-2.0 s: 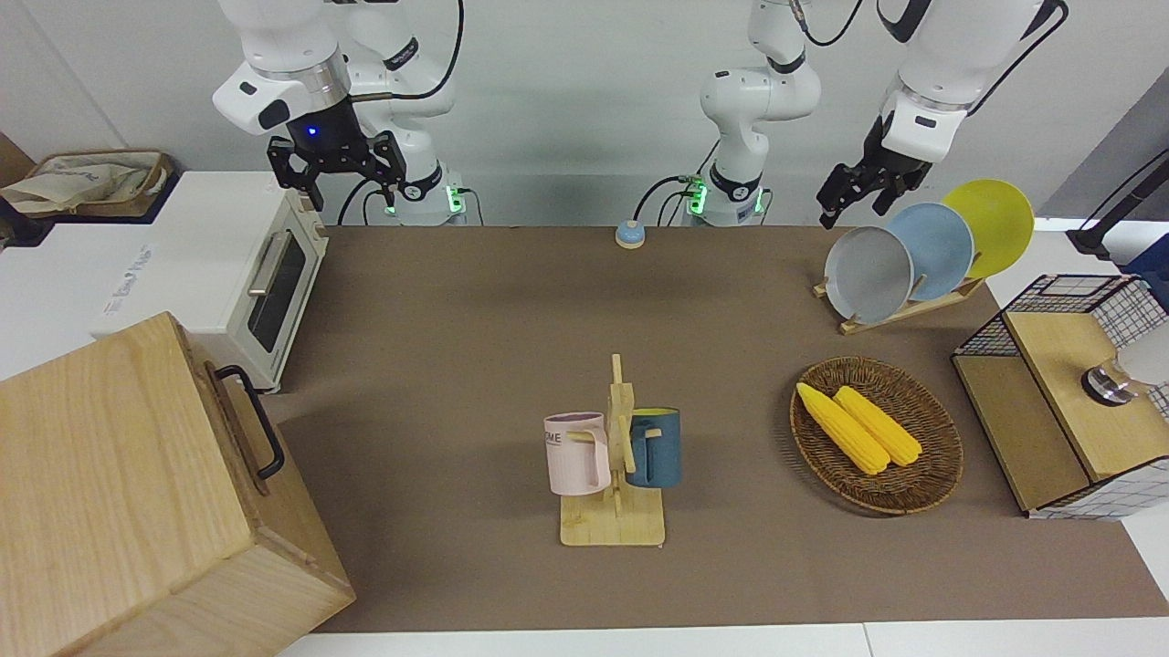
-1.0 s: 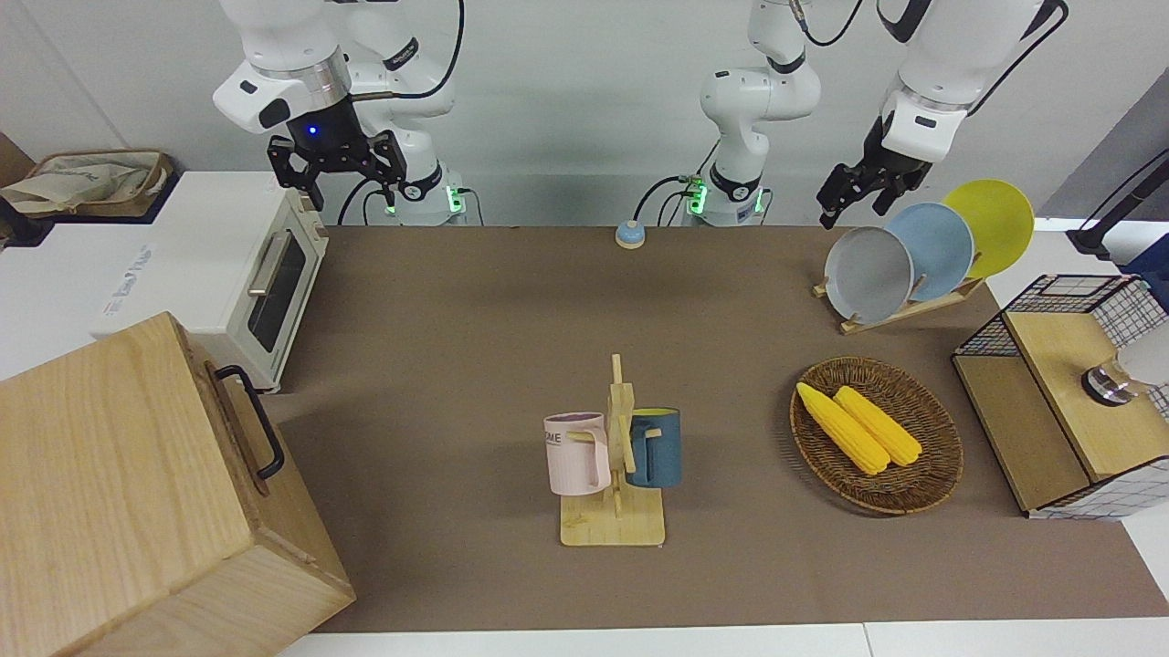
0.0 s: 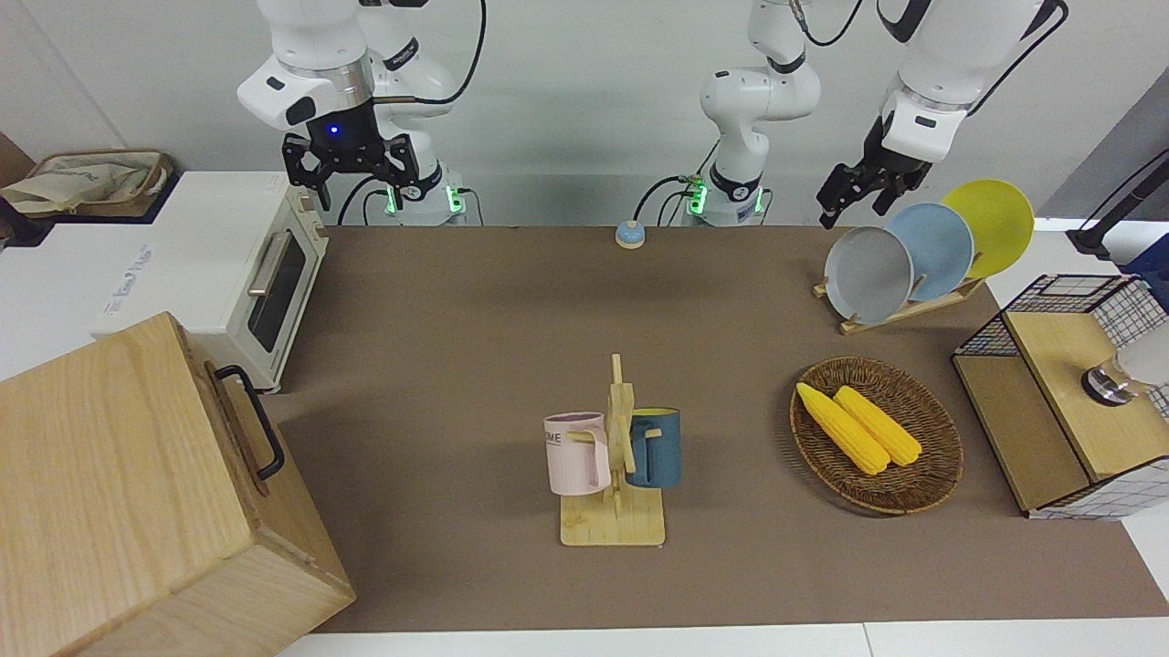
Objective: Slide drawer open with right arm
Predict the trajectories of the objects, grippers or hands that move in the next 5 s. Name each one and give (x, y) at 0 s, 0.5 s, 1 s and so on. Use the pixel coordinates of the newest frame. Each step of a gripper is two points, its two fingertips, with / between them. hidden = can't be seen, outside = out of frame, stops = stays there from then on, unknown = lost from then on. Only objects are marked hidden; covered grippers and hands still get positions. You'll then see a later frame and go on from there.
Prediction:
left gripper: (327, 210)/(400, 208) (336, 225)/(408, 236) (346, 248)/(407, 270) (350, 271)/(394, 300) (353, 294)/(380, 330) (336, 311)/(362, 347) (299, 342)/(324, 376) (263, 367)/(290, 398) (233, 390)/(260, 417) (227, 406)/(246, 422) (243, 407)/(253, 416)

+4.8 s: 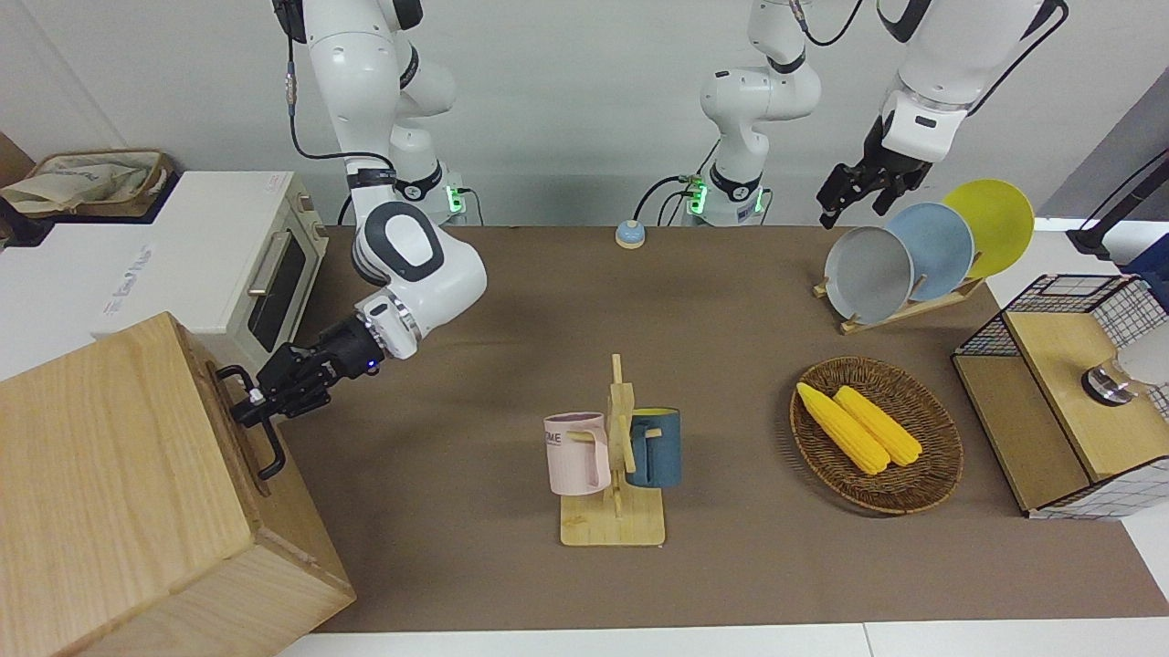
wooden drawer with black handle: (161, 485) (183, 475) (225, 454) (271, 427) (316, 401) (340, 387) stops
small green box: hidden hidden (247, 418) (296, 391) (347, 363) (374, 345) stops
left gripper: (234, 411)/(243, 420) (258, 400)/(267, 409) (305, 376)/(314, 387) (354, 348)/(363, 359) (404, 319)/(413, 330) (429, 301)/(438, 312) (430, 292)/(440, 305) (437, 264)/(452, 296) (449, 240)/(467, 285) (469, 228)/(492, 268) (470, 213)/(508, 244)

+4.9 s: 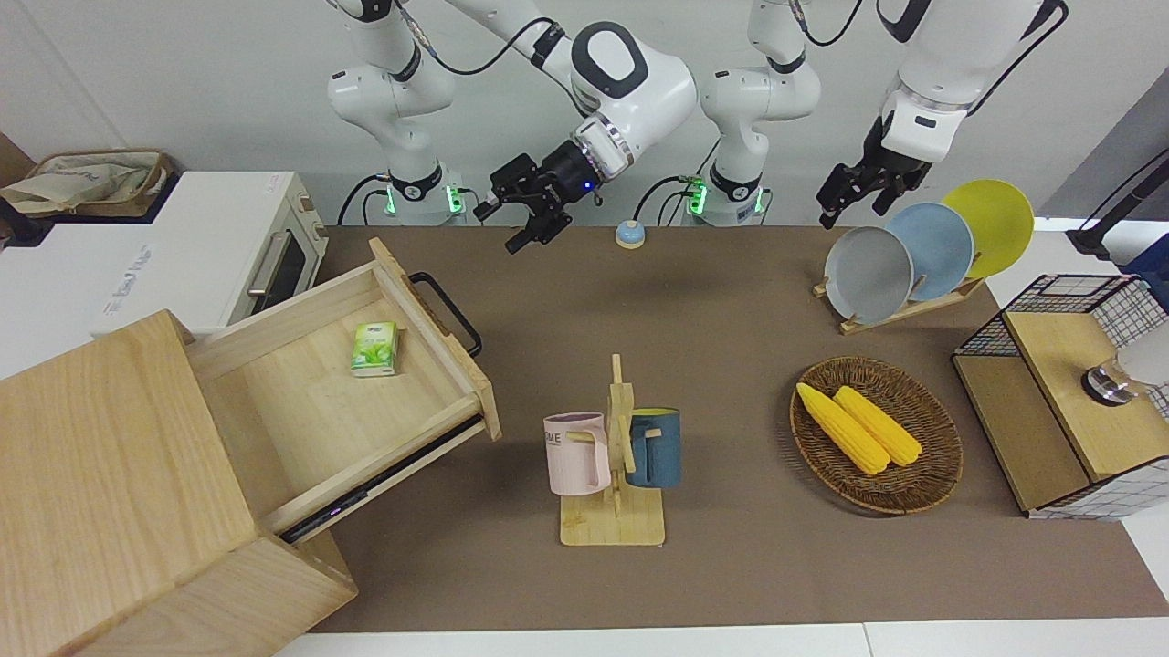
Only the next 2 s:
left gripper: (477, 215)/(510, 250) (452, 207)/(504, 227) (425, 199)/(493, 204) (379, 201)/(449, 196) (343, 208)/(415, 199)

